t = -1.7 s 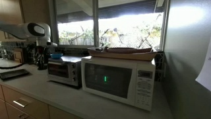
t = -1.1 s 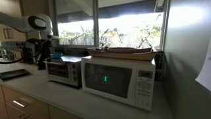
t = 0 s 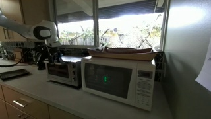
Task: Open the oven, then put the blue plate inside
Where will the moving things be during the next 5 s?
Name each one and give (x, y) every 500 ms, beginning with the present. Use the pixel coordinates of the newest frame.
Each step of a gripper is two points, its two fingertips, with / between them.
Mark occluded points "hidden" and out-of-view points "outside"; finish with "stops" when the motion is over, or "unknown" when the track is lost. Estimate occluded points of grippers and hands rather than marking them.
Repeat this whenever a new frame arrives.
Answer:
toaster oven door: (58, 70) (57, 71) (55, 72) (53, 73) (50, 76) (49, 81) (49, 84) stops
gripper: (54, 67)/(59, 63) (55, 69)/(59, 64) (51, 71)/(54, 67) (46, 77)/(49, 73) (42, 77)/(45, 73) (43, 68)/(45, 64) (46, 60)/(46, 56) (51, 55)/(50, 51) (56, 57)/(55, 53) (60, 58)/(59, 56) (58, 56)/(58, 56)

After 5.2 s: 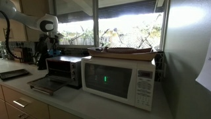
blue plate: (54, 52) (45, 54) (46, 59) (49, 63) (53, 68) (59, 68) (60, 68) (61, 67) stops
gripper: (55, 55)/(55, 54) (47, 55)/(47, 55) (41, 65)/(41, 65) (41, 67)/(41, 67) (50, 71)/(50, 71) (55, 71)/(56, 71) (56, 72)/(56, 71) (57, 71)/(58, 70) (58, 71)/(59, 70) (59, 70)/(60, 69) (56, 74)/(60, 69)

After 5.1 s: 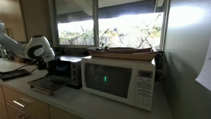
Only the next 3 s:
gripper: (55, 74)/(60, 69) (54, 75)/(60, 68) (56, 70)/(60, 63) (55, 69)/(57, 62) (49, 69)/(49, 63) (46, 61)/(42, 58) (45, 55)/(39, 53)

